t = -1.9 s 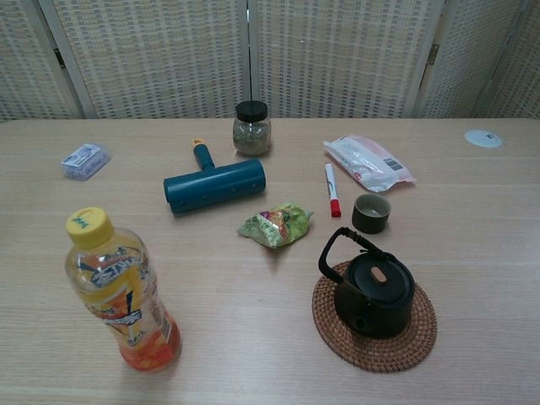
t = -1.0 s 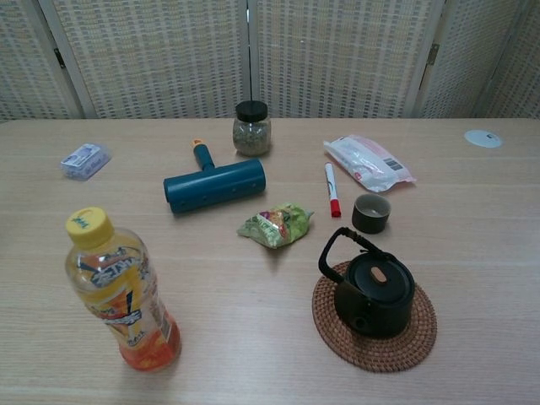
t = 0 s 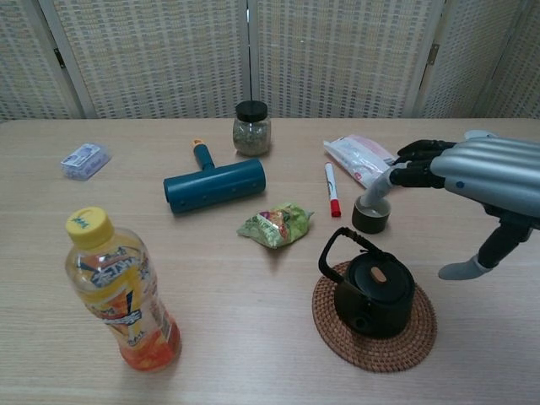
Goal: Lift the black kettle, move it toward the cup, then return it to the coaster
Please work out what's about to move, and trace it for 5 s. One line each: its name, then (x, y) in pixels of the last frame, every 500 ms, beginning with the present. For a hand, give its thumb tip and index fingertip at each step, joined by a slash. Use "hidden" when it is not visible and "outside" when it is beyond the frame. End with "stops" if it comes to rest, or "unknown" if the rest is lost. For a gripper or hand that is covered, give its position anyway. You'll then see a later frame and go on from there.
black kettle: (372, 289) (372, 289) (372, 289) (372, 289) (372, 289) (372, 289) (375, 291) (378, 292) (379, 293) (384, 296) (386, 298)
five-fingered robot hand: (440, 273)/(363, 204) (385, 273)/(310, 208) (334, 276)/(269, 215) (325, 281)/(264, 222) (317, 289)/(259, 231) (321, 292)/(265, 235) (327, 293)/(269, 234) (336, 292)/(274, 230) (384, 298)/(313, 230) (414, 300)/(336, 227) (450, 290)/(352, 203)

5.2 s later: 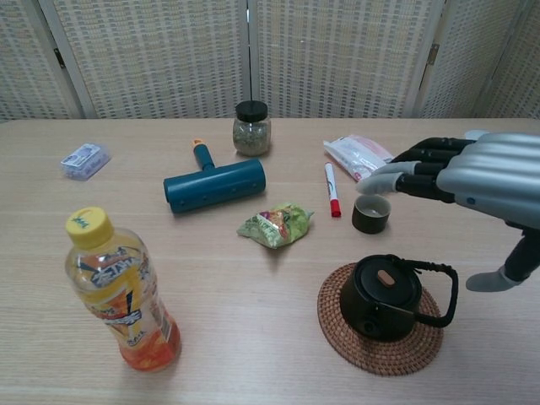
black kettle: (386, 298) (385, 297) (384, 296) (354, 281) (332, 267) stops
round woven coaster: (381, 319) (380, 318) (378, 317) (348, 300) (327, 286) stops
five-fingered robot hand: (467, 284)/(358, 187) (478, 306)/(365, 218) (451, 319)/(343, 236) (397, 311)/(305, 230) (366, 297)/(282, 217) (396, 301)/(332, 246) (400, 311)/(341, 261) (403, 317)/(346, 269) (404, 321)/(351, 277) (402, 327)/(354, 283) (404, 334)/(360, 287)

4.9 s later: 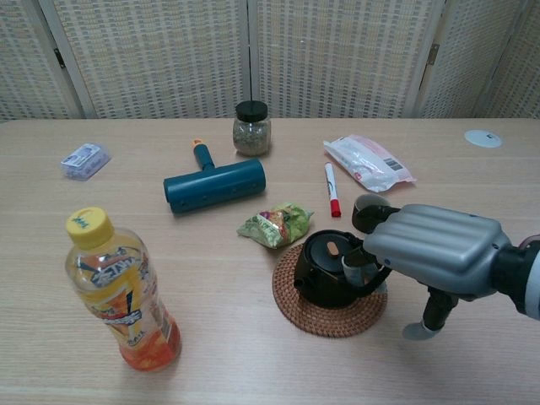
black kettle: (334, 268) (338, 272) (342, 274) (345, 277) (348, 280) (352, 282) (350, 282) (350, 281) (357, 280) (362, 275) (368, 259)
round woven coaster: (330, 288) (334, 292) (337, 294) (341, 297) (344, 301) (347, 303) (346, 304) (347, 304) (354, 303) stops
five-fingered robot hand: (403, 333)/(359, 286) (405, 337)/(368, 289) (394, 344)/(373, 291) (390, 349)/(379, 294) (398, 357)/(390, 300) (408, 354)/(399, 301) (398, 342)/(398, 299) (369, 334)/(396, 285) (352, 312)/(397, 263) (342, 289)/(391, 240) (341, 266)/(393, 220)

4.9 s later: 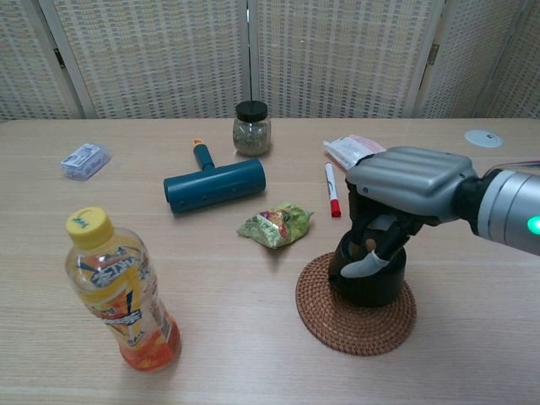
black kettle: (367, 262) (370, 247) (377, 239) (396, 231) (408, 219) (432, 183) (429, 164) (417, 162) (413, 162) (415, 159) (419, 156)
five-fingered robot hand: (342, 273)/(392, 224) (338, 237)/(396, 206) (346, 219)/(404, 198) (360, 212)/(413, 196) (372, 208)/(421, 193) (394, 169)/(444, 153) (392, 150)/(434, 132) (379, 153)/(413, 136) (375, 157)/(404, 139) stops

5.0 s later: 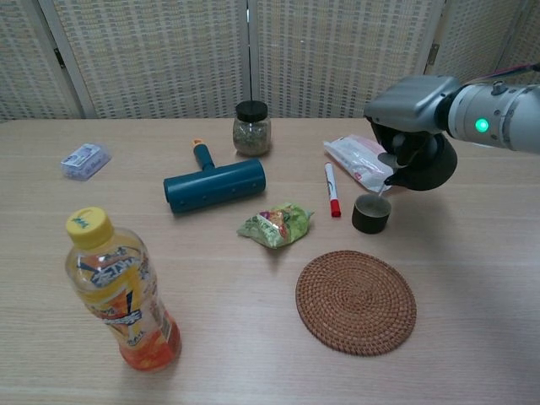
black kettle: (419, 156) (421, 157) (418, 163) (417, 165) (401, 181) (383, 233) (364, 258) (350, 272) (367, 269) (377, 274) (379, 277)
five-fingered robot hand: (379, 156)/(404, 138) (381, 158)/(405, 140) (379, 160)/(407, 143) (382, 152)/(417, 133) (372, 151)/(416, 132) (356, 209)/(404, 183) (346, 253)/(388, 212) (341, 276)/(380, 224) (359, 274)/(396, 220) (368, 285)/(403, 232) (373, 294)/(400, 251)

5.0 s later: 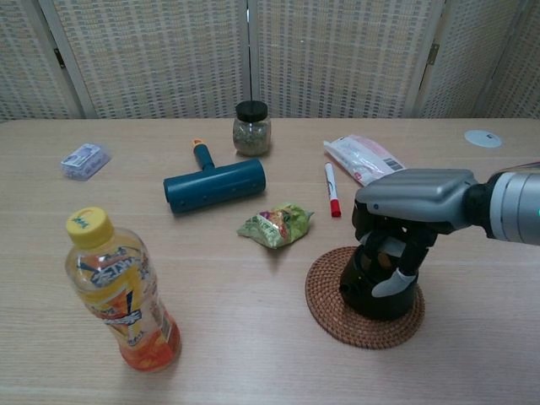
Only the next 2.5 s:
five-fingered robot hand: (373, 294)/(400, 251) (374, 291)/(385, 263) (373, 288)/(350, 253) (376, 259)/(330, 198) (458, 210)/(397, 140) outside

